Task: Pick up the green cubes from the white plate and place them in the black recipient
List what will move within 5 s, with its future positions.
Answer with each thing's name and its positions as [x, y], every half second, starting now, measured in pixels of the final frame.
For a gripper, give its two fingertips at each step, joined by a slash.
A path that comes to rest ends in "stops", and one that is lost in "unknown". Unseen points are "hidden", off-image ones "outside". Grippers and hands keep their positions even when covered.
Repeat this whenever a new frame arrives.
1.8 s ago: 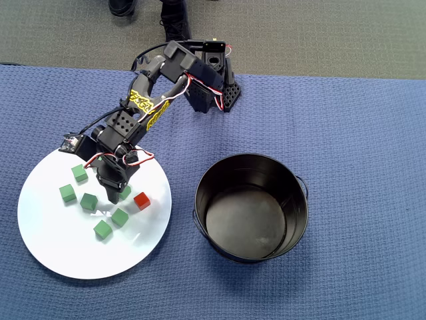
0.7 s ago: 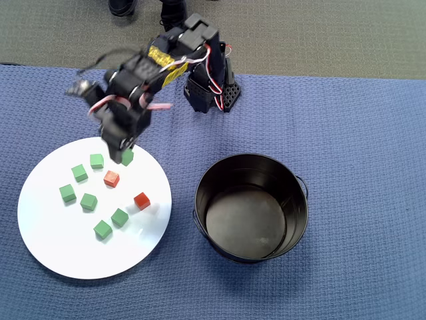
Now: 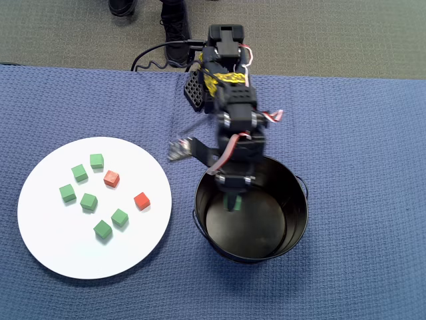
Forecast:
green cube: [232, 201] [236, 224] stops
green cube: [120, 217] [120, 217] [120, 217] [120, 217] [120, 217] [120, 217] [120, 217] [116, 214] [123, 203] [193, 185] [270, 209]
gripper: [230, 198]/[230, 201] [227, 199]/[227, 219] [129, 182]/[134, 202] [99, 189]/[116, 206] [99, 200]/[115, 213] [105, 212]/[120, 224] [110, 215]/[122, 225] [111, 217]/[113, 218] [108, 202]/[110, 204] [196, 185]/[197, 187] [233, 188]/[254, 201]

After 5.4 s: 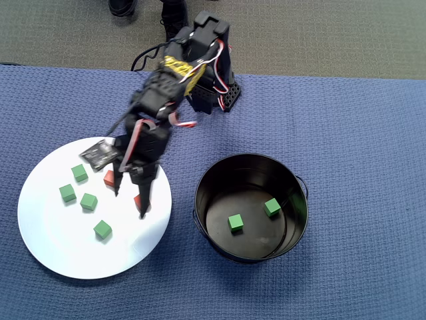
green cube: [102, 229] [102, 229] [102, 229] [109, 217] [121, 197] [145, 186] [219, 210] [265, 231] [266, 239] stops
gripper: [120, 202]/[137, 216] [88, 213]/[103, 225] [91, 220]/[104, 231] [93, 227]/[102, 234] [95, 224]/[97, 225] [139, 181]/[140, 183] [238, 191]/[240, 192] [237, 197]/[257, 210] [116, 193]/[137, 210] [89, 193]/[109, 206] [85, 197]/[103, 210]

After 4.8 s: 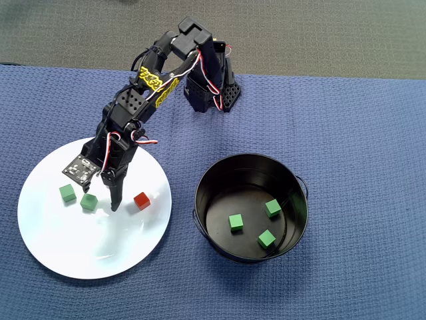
green cube: [89, 201] [89, 201] [89, 201] [87, 200] [83, 198] [92, 190] [136, 182] [224, 184] [254, 190] [260, 193] [260, 193]
gripper: [86, 197]/[104, 210] [86, 198]/[104, 211] [78, 194]/[95, 207] [78, 199]/[95, 212] [76, 201]/[82, 205] [78, 199]/[80, 201] [111, 179]/[113, 180] [221, 190]/[223, 191] [227, 189]/[252, 198] [93, 191]/[111, 207] [74, 183]/[92, 201]

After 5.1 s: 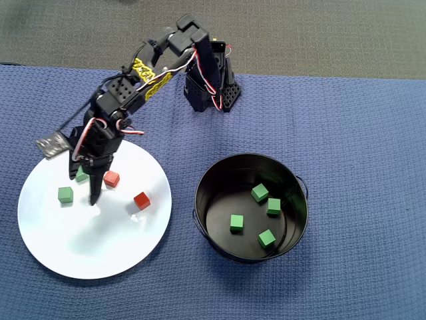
green cube: [65, 195] [65, 195] [65, 195] [65, 195] [65, 195] [65, 195] [65, 194] [66, 191] [90, 189] [152, 189] [215, 188]
gripper: [71, 183]/[85, 202] [65, 178]/[67, 197] [55, 186]/[57, 204] [55, 187]/[56, 203] [58, 188]/[59, 203] [59, 191]/[61, 202] [60, 191]/[62, 199] [62, 191]/[62, 195] [62, 191]/[62, 193] [81, 172]/[80, 174] [200, 192]/[200, 194]

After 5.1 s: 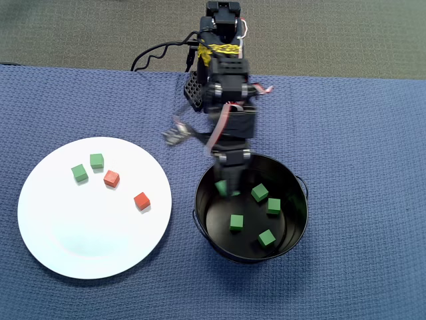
green cube: [227, 188] [262, 224] stops
gripper: [222, 192]/[223, 194] [219, 197]/[231, 212] [129, 184]/[132, 198] [101, 162]/[101, 163] [89, 154]/[89, 155] [86, 156]/[94, 167] [88, 153]/[89, 164] [95, 155]/[93, 165] [95, 157]/[94, 168] [94, 161]/[93, 171] [93, 162]/[93, 167]

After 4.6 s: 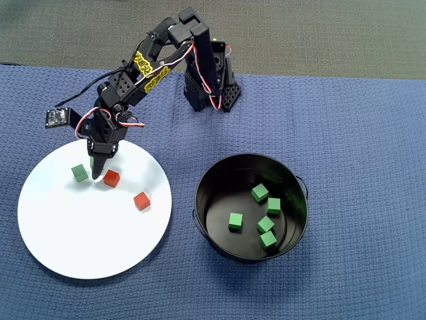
green cube: [97, 161] [97, 162] [93, 155] [168, 178] [243, 202] [251, 207] [258, 211] stops
gripper: [94, 162]/[94, 173] [93, 162]/[93, 164] [89, 154]/[89, 156] [143, 164]/[143, 166] [237, 177]/[244, 187] [161, 173]/[167, 186] [109, 155]/[113, 167] [87, 154]/[95, 169] [79, 159]/[87, 175] [73, 163]/[78, 175] [70, 166]/[73, 174]

